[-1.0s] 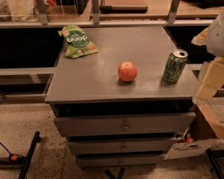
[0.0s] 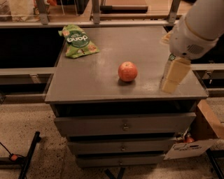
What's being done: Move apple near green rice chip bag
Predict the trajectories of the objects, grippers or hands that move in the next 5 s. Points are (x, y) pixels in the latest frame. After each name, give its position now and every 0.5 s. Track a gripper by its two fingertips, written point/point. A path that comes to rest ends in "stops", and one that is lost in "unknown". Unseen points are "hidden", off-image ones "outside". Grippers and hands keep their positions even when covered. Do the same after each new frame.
red apple: (128, 72) (128, 72) (128, 72) (128, 72) (128, 72) (130, 70) (131, 70) (129, 69) (124, 62) (119, 51) (111, 47)
robot gripper: (167, 92)/(162, 41) (141, 90)/(139, 43) (125, 88)/(126, 46) (123, 87)/(127, 49) (121, 86)/(127, 52) (124, 81)/(127, 63) (124, 81)/(128, 64) (122, 79)/(126, 62) (118, 72)/(121, 55) (112, 60)/(116, 43) (104, 55)/(109, 39)

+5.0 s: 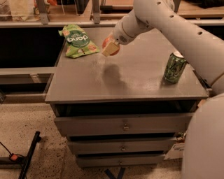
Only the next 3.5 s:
red apple: (111, 47) (102, 51) (97, 52) (95, 52) (94, 52) (95, 52) (94, 51) (93, 50)
robot gripper: (104, 55)/(109, 39) (95, 59)/(99, 44) (90, 60)/(94, 46) (87, 60)/(91, 46) (87, 59)/(91, 45) (87, 59)/(92, 45) (87, 63)/(93, 42) (86, 67)/(95, 38)

